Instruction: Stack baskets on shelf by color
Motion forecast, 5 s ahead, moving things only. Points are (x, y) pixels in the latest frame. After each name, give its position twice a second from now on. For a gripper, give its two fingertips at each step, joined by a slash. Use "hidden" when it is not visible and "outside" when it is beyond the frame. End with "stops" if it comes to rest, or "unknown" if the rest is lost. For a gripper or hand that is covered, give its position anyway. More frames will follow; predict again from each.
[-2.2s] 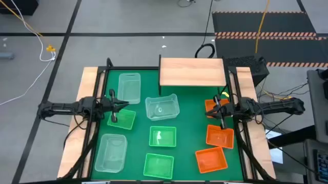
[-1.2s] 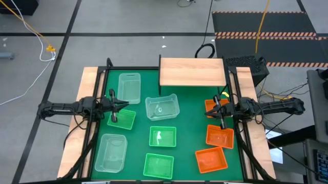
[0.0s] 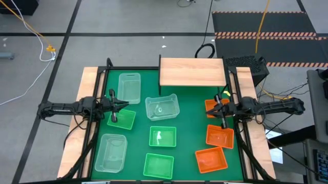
orange basket: (218, 108) (218, 108) (218, 108) (218, 108) (218, 108) (218, 108) (218, 108) (218, 109) (215, 109) (205, 96) (209, 64)
robot's left gripper: (129, 103)/(129, 105) (129, 103)/(129, 105) (128, 102)/(128, 103) (129, 99)/(129, 100) (131, 93)/(131, 95) (149, 97)/(149, 99) (150, 95)/(150, 97) (150, 92)/(150, 94) (148, 89)/(148, 91) (145, 86)/(146, 87) (144, 82)/(145, 84)
robot's right gripper: (206, 114)/(206, 114) (203, 112)/(203, 112) (198, 108)/(198, 108) (198, 106)/(199, 101) (201, 114)/(201, 109) (222, 118)/(223, 113) (220, 119)/(221, 115) (218, 119)/(219, 114) (215, 121)/(215, 120) (197, 95)/(197, 94) (202, 65)/(202, 65)

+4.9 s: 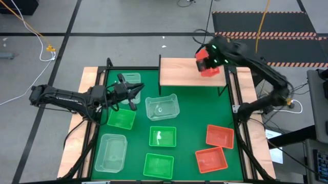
orange basket: (208, 63) (214, 65) (214, 66) (213, 65) (212, 64) (213, 64) (215, 67) (218, 70) stops
robot's right gripper: (201, 65)/(201, 65) (206, 65)/(207, 65) (207, 65)/(211, 62) (216, 81)/(216, 76) (217, 80)/(217, 76) (214, 74)/(214, 69) (216, 74)/(217, 70) (217, 80)/(217, 79) (216, 80)/(216, 78) (216, 76)/(217, 72) (210, 122)/(209, 119)

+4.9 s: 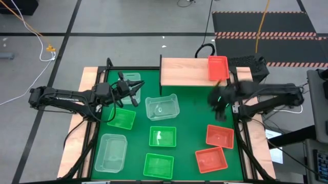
orange basket: (220, 136) (220, 136) (221, 137) (221, 137) (201, 135) stops
orange basket: (211, 160) (211, 160) (211, 160) (211, 160) (207, 169) stops
robot's left gripper: (145, 81)/(145, 83) (145, 81)/(145, 82) (145, 82)/(146, 83) (145, 81)/(145, 83) (145, 81)/(145, 82) (145, 81)/(146, 83) (152, 87)/(152, 89) (161, 90)/(162, 95) (174, 97)/(174, 102) (195, 122)/(193, 127) (196, 135)/(192, 139)
robot's right gripper: (210, 113)/(210, 110) (208, 133)/(206, 130) (208, 133)/(205, 130) (209, 129)/(208, 127) (202, 116)/(202, 115) (196, 136)/(196, 133) (203, 140)/(202, 137) (200, 139)/(200, 136) (201, 126)/(202, 123) (206, 118)/(207, 115) (207, 119)/(207, 116)

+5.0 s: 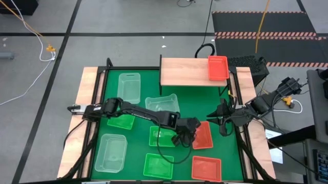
orange basket: (218, 68) (218, 68) (218, 68) (218, 68) (218, 68) (218, 68) (218, 68) (218, 68) (218, 68) (218, 68) (218, 75)
robot's left gripper: (196, 135)/(192, 139) (194, 135)/(191, 138) (197, 134)/(193, 137) (201, 112)/(199, 117) (208, 66)/(209, 72) (214, 72)/(215, 77) (208, 76)/(208, 81) (193, 77)/(194, 83) (168, 86)/(170, 92) (162, 85)/(164, 91) (162, 86)/(164, 91)
robot's right gripper: (207, 119)/(207, 116) (207, 120)/(207, 117) (207, 121)/(207, 118) (207, 108)/(208, 106) (214, 108)/(213, 105) (215, 100)/(216, 97) (215, 96)/(216, 93) (210, 90)/(211, 87) (211, 77)/(213, 73) (215, 76)/(217, 71) (216, 82)/(217, 77)

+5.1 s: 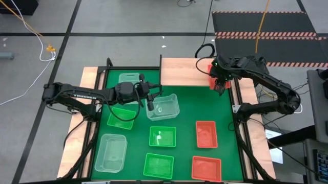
orange basket: (218, 77) (218, 77) (218, 77) (216, 80) (204, 89) (198, 98) (193, 99) (188, 85) (179, 68) (173, 63) (171, 66)
robot's left gripper: (162, 86)/(164, 91) (162, 85)/(164, 90) (166, 86)/(169, 95) (170, 86)/(173, 95) (187, 98)/(188, 108) (191, 103)/(191, 111) (191, 111)/(191, 112) (185, 103)/(185, 103) (175, 75)/(175, 75) (170, 77)/(170, 77) (169, 71)/(169, 77)
robot's right gripper: (216, 80)/(218, 76) (221, 81)/(223, 76) (221, 90)/(222, 85) (214, 93)/(214, 93) (201, 102)/(201, 102) (194, 111)/(194, 111) (192, 112)/(192, 112) (191, 114)/(191, 111) (207, 94)/(210, 88) (206, 98)/(209, 92) (207, 101)/(210, 95)

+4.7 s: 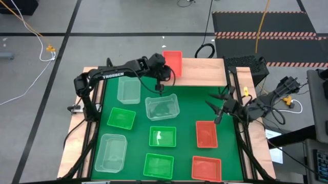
orange basket: (207, 134) (207, 134) (207, 134) (207, 134) (207, 134) (207, 135) (207, 133) (196, 127) (193, 122) (192, 117) (190, 112)
robot's left gripper: (169, 76)/(169, 77) (172, 69)/(172, 78) (204, 112)/(204, 119) (207, 114)/(208, 119) (205, 116)/(206, 122) (203, 120)/(203, 124) (203, 120)/(203, 121) (195, 113)/(195, 113) (186, 110)/(186, 111) (184, 92)/(184, 92) (185, 99)/(185, 99)
robot's right gripper: (207, 100)/(209, 94) (207, 101)/(210, 95) (208, 102)/(210, 96) (209, 103)/(212, 96) (209, 103)/(212, 96) (209, 103)/(212, 96) (209, 103)/(212, 96) (212, 108)/(214, 101) (206, 121)/(207, 114) (196, 127)/(197, 122) (195, 123)/(195, 118)

